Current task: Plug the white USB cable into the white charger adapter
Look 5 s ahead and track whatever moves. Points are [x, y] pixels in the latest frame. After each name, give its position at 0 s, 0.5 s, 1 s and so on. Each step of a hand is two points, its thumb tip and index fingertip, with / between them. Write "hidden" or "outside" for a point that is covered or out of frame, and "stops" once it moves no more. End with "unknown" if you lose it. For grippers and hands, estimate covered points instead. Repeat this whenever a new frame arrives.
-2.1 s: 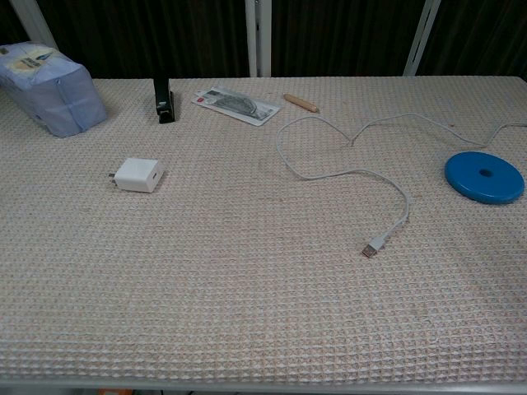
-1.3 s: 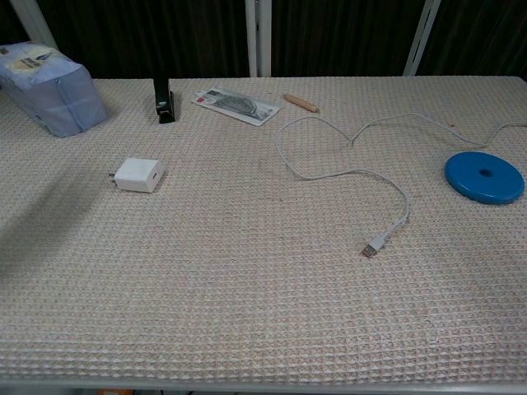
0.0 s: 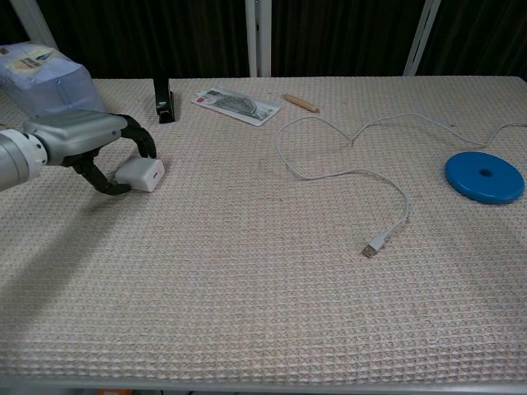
white charger adapter: [140, 174] [142, 172] [132, 155] [112, 148] [108, 150] [107, 154] [106, 154] [105, 155] [104, 157] [103, 158] [106, 153]
left robot hand: [129, 188]/[146, 158] [133, 186]/[145, 156] [125, 170]/[133, 138] [105, 164]/[112, 131] [101, 166]/[108, 133] [99, 170]/[106, 138] [99, 170]/[105, 138] [98, 171]/[104, 139] [96, 174]/[103, 142] [97, 174]/[102, 142] [100, 170]/[106, 137]
right robot hand: outside outside outside [432, 216]/[390, 197] [404, 233]/[373, 222] [396, 244]/[368, 233] [387, 250]/[356, 238] [385, 249]/[356, 237] [381, 251]/[358, 240] [381, 248]/[363, 240] [383, 235]/[369, 230]

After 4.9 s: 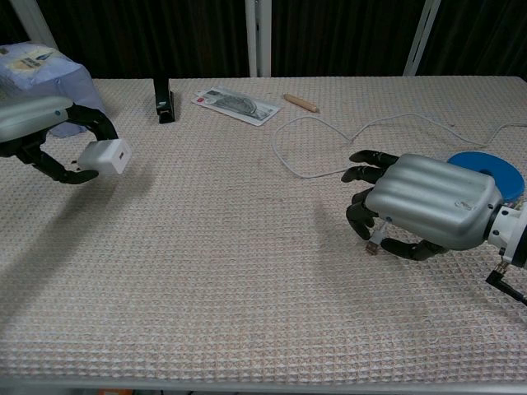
white charger adapter: [104, 156] [117, 141] [153, 119] [178, 104] [188, 93] [186, 83] [191, 81] [198, 77] [198, 80] [200, 84] [202, 86]
white USB cable: [360, 167] [358, 158] [357, 142] [346, 136] [338, 134] [334, 133] [332, 132] [329, 132] stops
left robot hand: [97, 173]/[103, 141] [110, 156]/[117, 124] [147, 137]/[152, 103] [174, 122]/[163, 95] [186, 110]/[162, 94] [184, 100]/[163, 84] [189, 100]/[167, 81] [196, 95]/[175, 76] [197, 98]/[175, 76] [197, 101]/[177, 77] [200, 102]/[179, 76]
right robot hand: [382, 243]/[367, 239] [389, 202]/[375, 194] [372, 129]/[363, 120] [305, 102]/[298, 92] [268, 93]/[264, 82] [254, 92]/[251, 81] [245, 88]/[245, 76] [235, 88]/[236, 76] [233, 88]/[233, 76] [230, 90]/[230, 77] [228, 93]/[228, 79]

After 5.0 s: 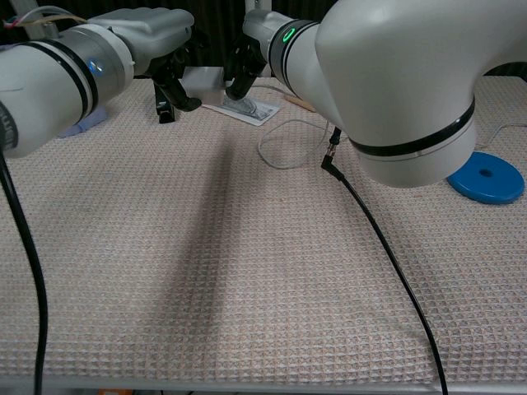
white charger adapter: [202, 86] [202, 86] [199, 88] [197, 89] [191, 102] [189, 117] [195, 113] [199, 107] [200, 107] [201, 107] [195, 115]
left robot hand: [200, 102]/[179, 76] [203, 102]/[183, 74] [206, 105]/[189, 72] [207, 107]/[189, 74] [201, 118]/[184, 85] [199, 132]/[182, 98] [206, 128]/[188, 95] [210, 122]/[192, 88] [210, 123]/[193, 89] [211, 123]/[194, 89] [205, 130]/[188, 95]
right robot hand: [228, 93]/[228, 79] [226, 95]/[226, 81] [222, 96]/[223, 82] [220, 104]/[220, 85] [232, 111]/[231, 77] [248, 112]/[246, 79] [239, 117]/[238, 104] [233, 116]/[233, 103] [232, 117]/[232, 103] [228, 118]/[227, 102] [236, 126]/[245, 97]

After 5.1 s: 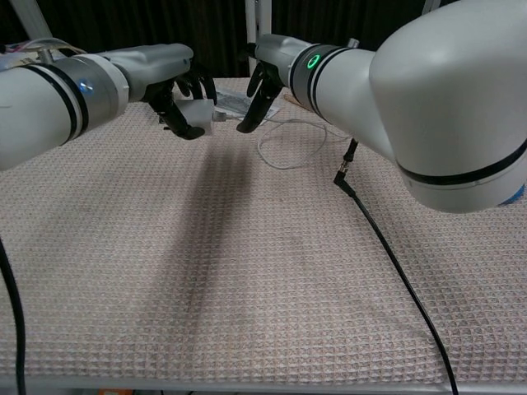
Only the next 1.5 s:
white charger adapter: [194, 117] [204, 170] stops
white USB cable: [326, 133] [328, 151] stops
left robot hand: [203, 132]/[187, 96] [171, 160]/[175, 136] [63, 98]/[72, 51] outside
right robot hand: [239, 128]/[249, 95] [315, 94]/[321, 49] [453, 61]/[451, 15] outside

